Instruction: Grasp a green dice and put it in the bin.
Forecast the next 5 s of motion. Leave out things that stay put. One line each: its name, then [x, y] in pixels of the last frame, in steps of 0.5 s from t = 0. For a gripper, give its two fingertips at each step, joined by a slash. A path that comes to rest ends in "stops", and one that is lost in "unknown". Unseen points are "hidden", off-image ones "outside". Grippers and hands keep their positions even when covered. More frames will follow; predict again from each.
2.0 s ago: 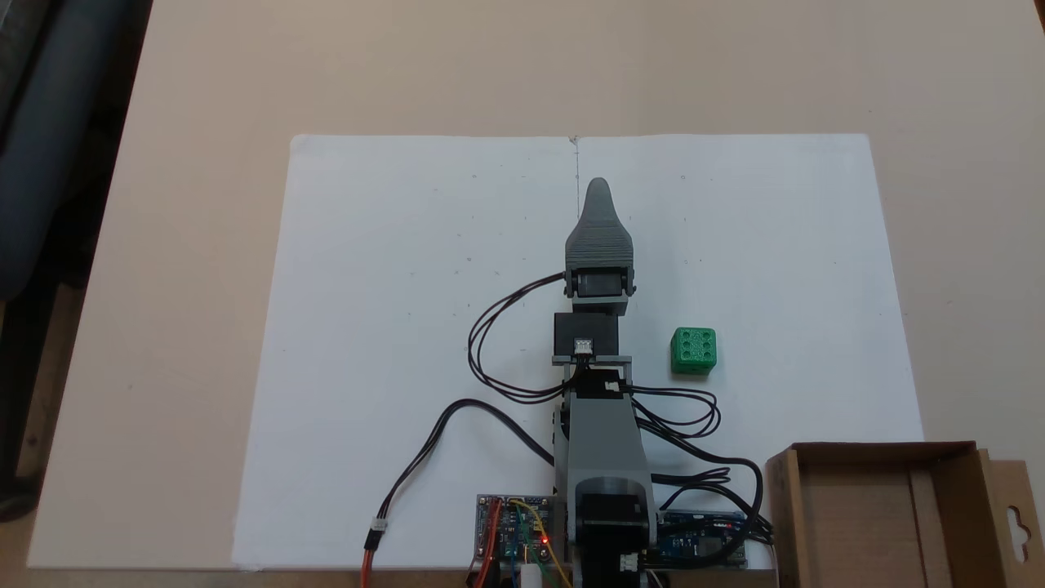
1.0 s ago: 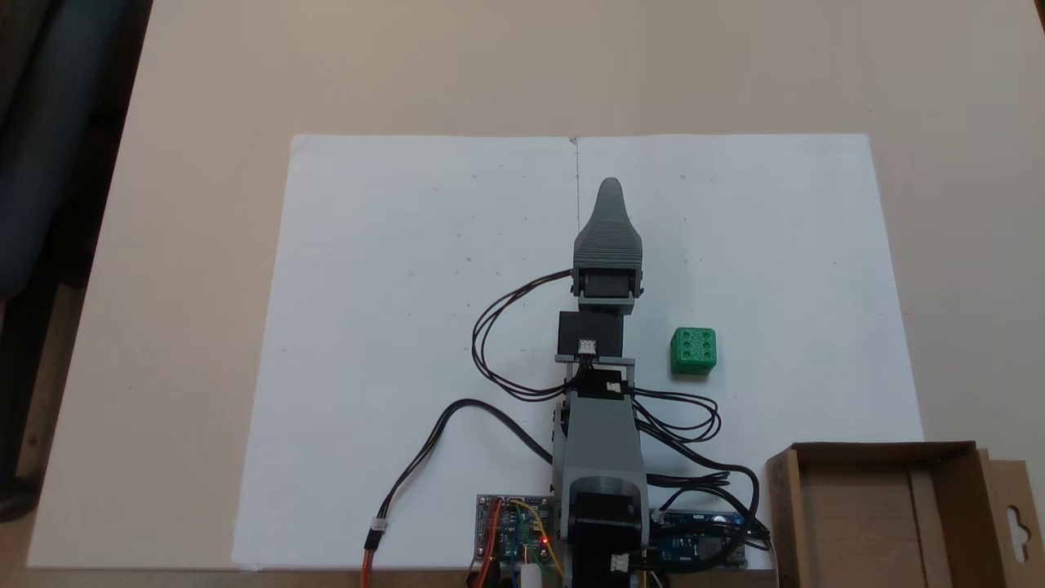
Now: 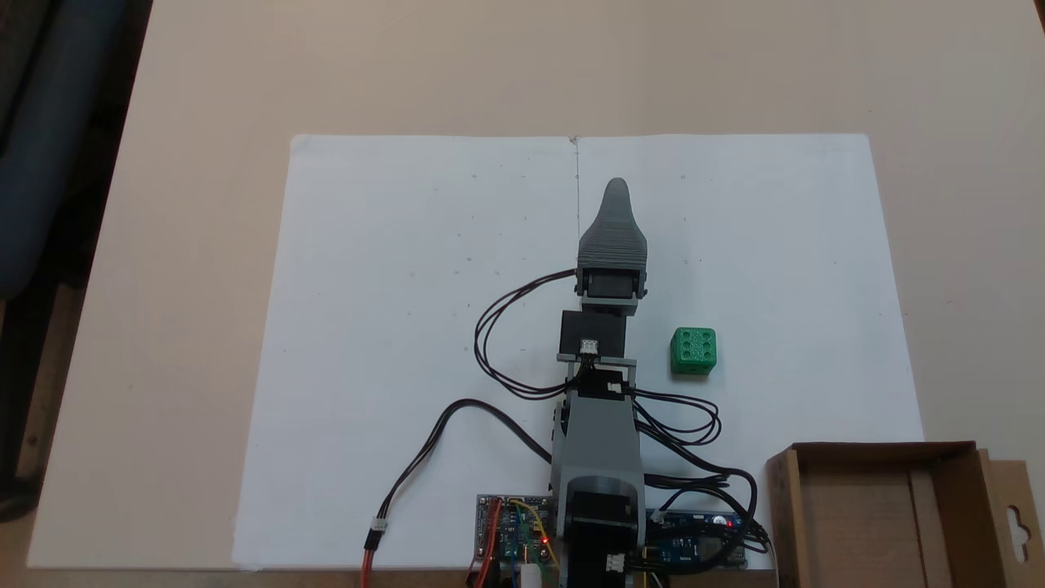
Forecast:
gripper: [611, 186]/[608, 193] [605, 96]/[601, 135] [602, 114]/[599, 175] [600, 206]/[599, 271] [613, 188]/[619, 255] [658, 197]/[662, 264] [690, 235]/[690, 307] [712, 248]/[718, 320] [717, 256]/[725, 326] [727, 254]/[735, 325] [700, 260]/[713, 327]

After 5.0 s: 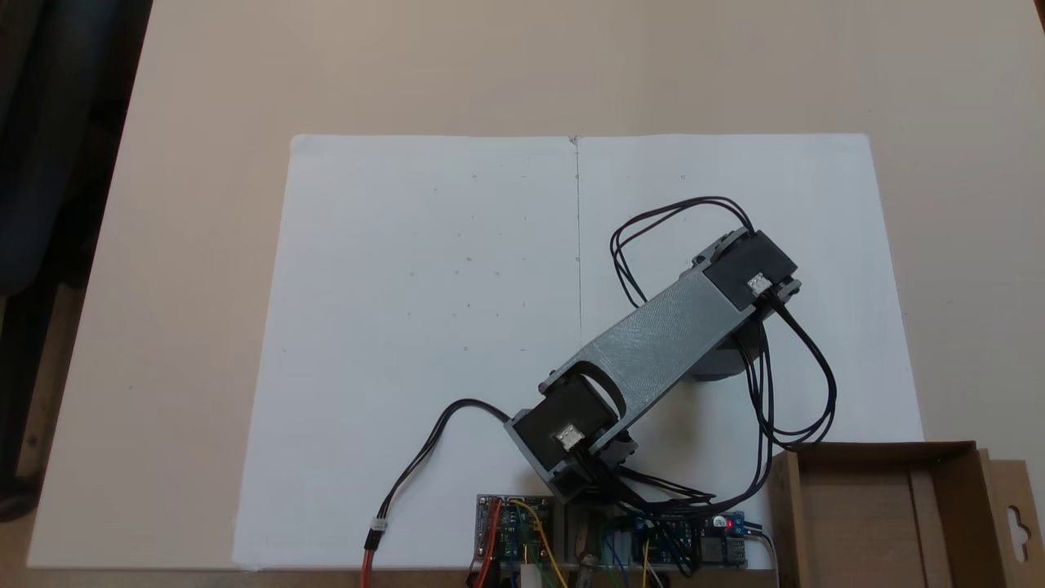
gripper: [700, 260]/[713, 327] [671, 251]/[689, 318] [680, 241]/[690, 310] [689, 241]/[696, 308] [701, 263]/[702, 329] [697, 270]/[697, 336] [716, 269]/[713, 334] [722, 274]/[716, 339] [710, 281]/[710, 345] [712, 282]/[714, 346] [708, 292]/[710, 350]

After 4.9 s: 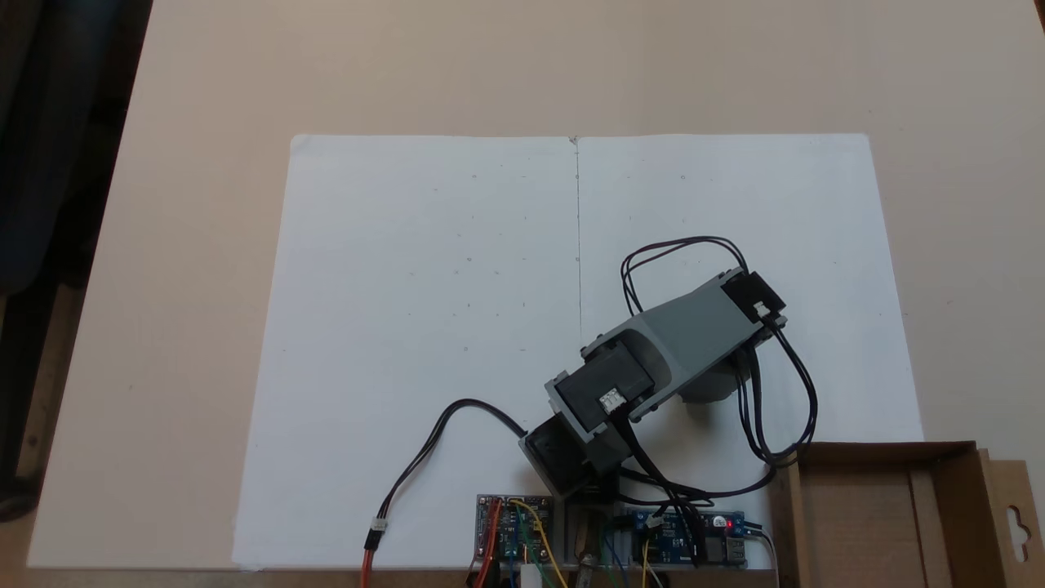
gripper: [705, 291]/[708, 352] [714, 292]/[716, 346] [708, 298]/[710, 350] [709, 323]/[710, 351] [747, 268]/[743, 296] [956, 281]/[920, 300] [1037, 486]/[990, 484] [983, 494]/[939, 491] [1030, 455]/[943, 456] [946, 137]/[885, 189] [678, 36]/[661, 103]

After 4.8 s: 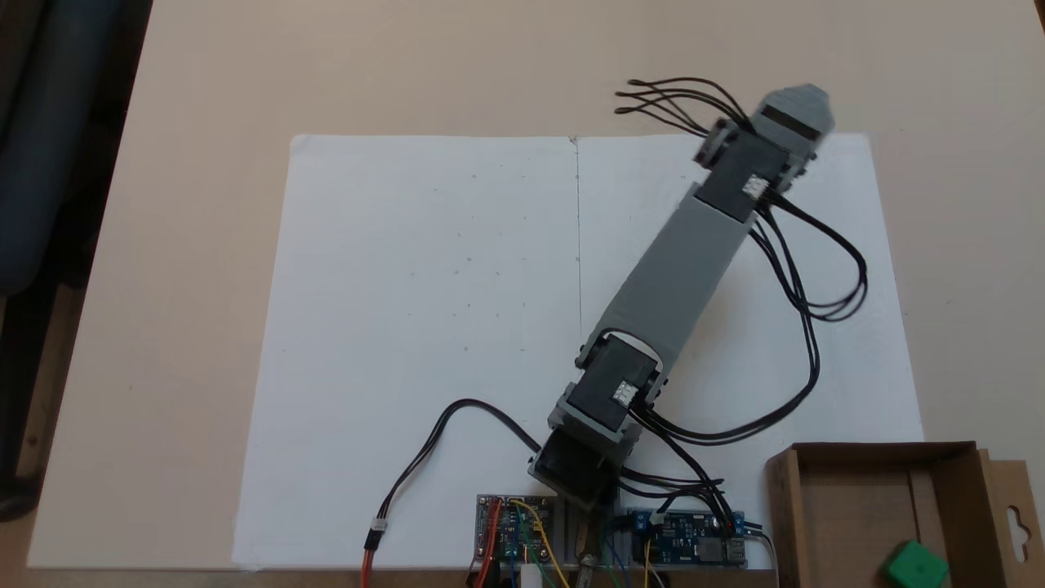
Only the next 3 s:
gripper: [780, 36]/[747, 102] [592, 87]/[588, 148] [628, 115]/[618, 166] [618, 101]/[610, 137] [620, 123]/[611, 138] [617, 172]/[609, 176] [616, 186]/[608, 189]

